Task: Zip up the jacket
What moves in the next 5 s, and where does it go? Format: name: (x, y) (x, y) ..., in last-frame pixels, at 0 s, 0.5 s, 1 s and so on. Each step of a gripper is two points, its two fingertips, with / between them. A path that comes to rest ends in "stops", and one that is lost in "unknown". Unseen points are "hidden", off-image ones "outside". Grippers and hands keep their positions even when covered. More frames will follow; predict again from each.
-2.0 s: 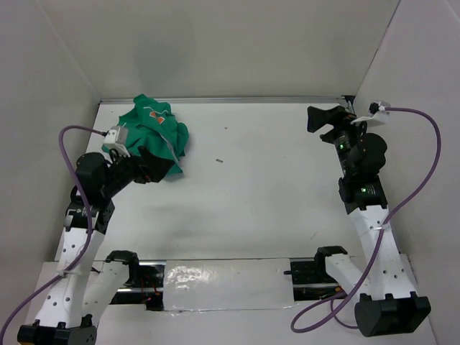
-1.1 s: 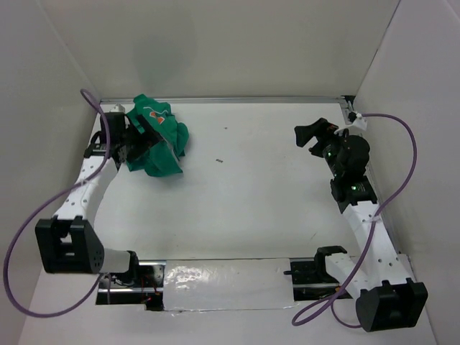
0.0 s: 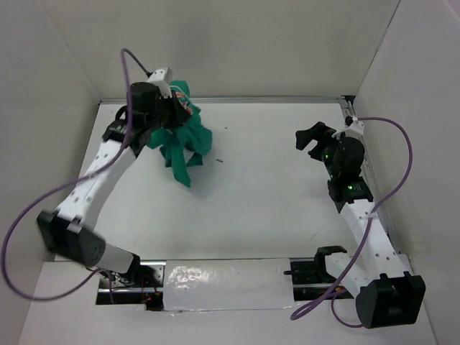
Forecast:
green jacket with orange G: (180, 134) (215, 153) (218, 173) (218, 174) (218, 174) (224, 166) (235, 159) stops
robot's left gripper: (188, 113)/(188, 113) (208, 88)/(208, 88) (203, 152)/(224, 153) (156, 160)/(175, 149) (173, 162)/(187, 153) (179, 137)/(179, 137) (216, 176)/(216, 176) (227, 219)/(246, 232) (221, 199)/(242, 204) (217, 207)/(239, 211) (211, 209)/(233, 212)
robot's right gripper: (298, 132)/(318, 140) (305, 133)/(326, 142) (306, 139)/(326, 152) (240, 159)/(260, 162) (235, 180)/(254, 183) (268, 156)/(268, 156) (281, 152)/(296, 158) (280, 149)/(299, 157) (278, 160)/(297, 168) stops

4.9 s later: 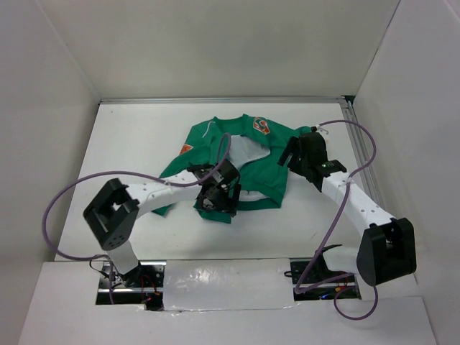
robot's left gripper: (210, 211)/(233, 214) (212, 214)/(234, 218) (214, 214)/(231, 215) (220, 215)/(226, 215) (222, 217)/(222, 217) (212, 206)/(212, 206) (209, 210)/(209, 210) (208, 210)/(208, 210) (213, 205)/(213, 205) (210, 207)/(210, 207) (209, 210)/(209, 210)
robot's right gripper: (280, 160)/(299, 168) (278, 161)/(297, 169) (278, 162)/(297, 170) (279, 162)/(298, 170) (271, 166)/(291, 172) (243, 173)/(264, 176) (234, 177)/(254, 180) (254, 180)/(255, 180) (253, 200)/(254, 200) (229, 236)/(244, 218) (236, 230)/(255, 220)

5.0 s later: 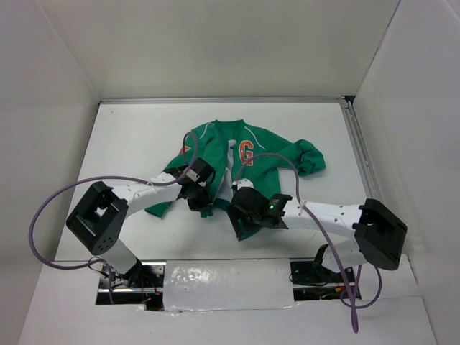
robot's left gripper: (209, 210)/(209, 210) (208, 212)/(208, 212) (205, 214)/(205, 214) (219, 197)/(219, 197) (226, 190)/(226, 190) (227, 194)/(227, 194) (222, 198)/(222, 198) stops
robot's right gripper: (236, 230)/(255, 220) (240, 227)/(256, 222) (243, 219)/(243, 219) (236, 191)/(236, 191) (235, 192)/(235, 192) (237, 194)/(237, 194) (237, 193)/(237, 193) (237, 195)/(237, 195) stops

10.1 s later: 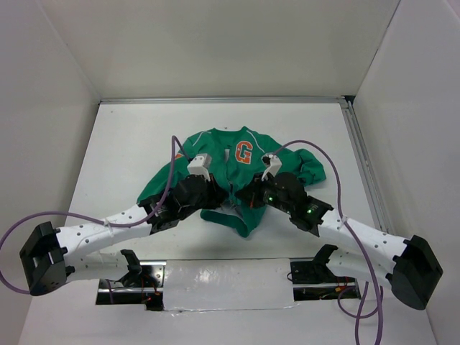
robot's left gripper: (227, 193)/(227, 193) (226, 192)/(226, 192) (226, 190)/(226, 190) (225, 192)/(225, 192) (225, 194)/(225, 194) (225, 194)/(225, 194) (225, 195)/(225, 195) (226, 196)/(226, 196) (229, 197)/(229, 197) (224, 197)/(234, 199) (226, 198)/(236, 200)

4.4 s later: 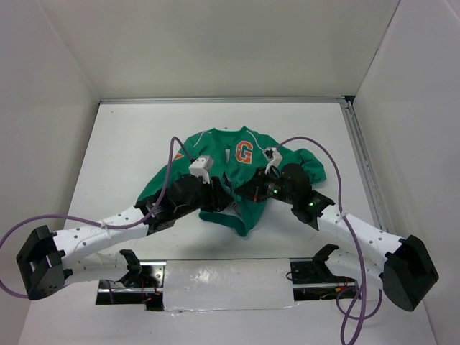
robot's left gripper: (224, 197)/(233, 198) (226, 197)/(235, 199) (231, 200)/(232, 200) (233, 203)/(234, 203) (233, 206)/(234, 206) (227, 193)/(228, 193) (228, 192)/(229, 192) (228, 193)/(229, 193) (228, 195)/(229, 195) (228, 194)/(229, 194) (229, 200)/(229, 201)
robot's right gripper: (235, 190)/(235, 190) (235, 190)/(235, 190) (235, 189)/(235, 189) (238, 185)/(238, 185) (242, 189)/(244, 189) (238, 202)/(250, 196) (228, 216)/(236, 208) (229, 199)/(238, 194) (229, 195)/(236, 191) (231, 194)/(231, 194) (236, 199)/(236, 199)

